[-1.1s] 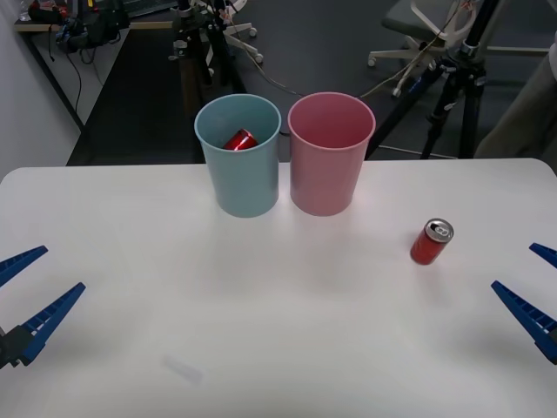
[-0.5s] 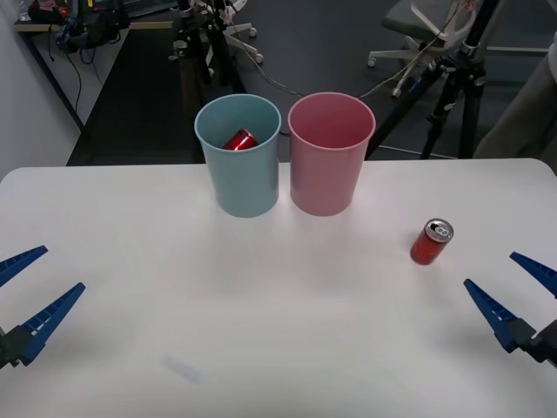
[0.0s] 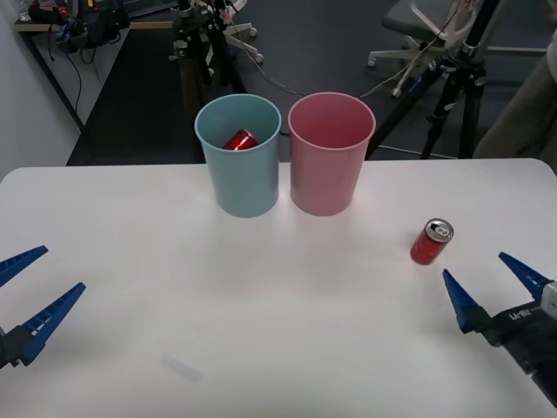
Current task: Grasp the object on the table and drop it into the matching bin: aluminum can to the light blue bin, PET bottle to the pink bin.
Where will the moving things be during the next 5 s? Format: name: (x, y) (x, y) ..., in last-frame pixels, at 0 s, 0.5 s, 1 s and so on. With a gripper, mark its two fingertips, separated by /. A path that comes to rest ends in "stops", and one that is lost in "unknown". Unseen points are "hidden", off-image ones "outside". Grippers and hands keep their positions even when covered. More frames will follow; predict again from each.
red aluminum can: (432, 242) (432, 242) (432, 242) (432, 242) (430, 242) (427, 243) (428, 241) (421, 229) (394, 219) (355, 193) (306, 139)
robot's right gripper: (451, 274)/(502, 258) (429, 272)/(479, 264) (417, 258)/(466, 248) (405, 246)/(451, 237) (398, 239)/(443, 230) (411, 237)/(428, 233) (418, 233)/(421, 232) (413, 220)/(416, 219) (387, 211)/(391, 210) (341, 186)/(345, 184) (290, 129)/(294, 127)

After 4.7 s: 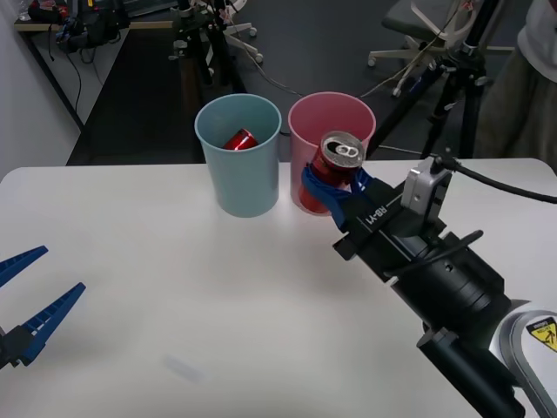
red aluminum can: (332, 172) (283, 109) (266, 94) (250, 83) (234, 72) (241, 127) (246, 157) stops
robot's right gripper: (316, 162)/(320, 160) (269, 98)/(273, 97) (233, 61)/(237, 60) (224, 60)/(228, 59) (225, 66)/(228, 64) (208, 71)/(245, 58) (201, 73)/(253, 54) (202, 68)/(256, 50) (226, 103)/(279, 75) (308, 166)/(354, 129) (405, 222)/(444, 181)

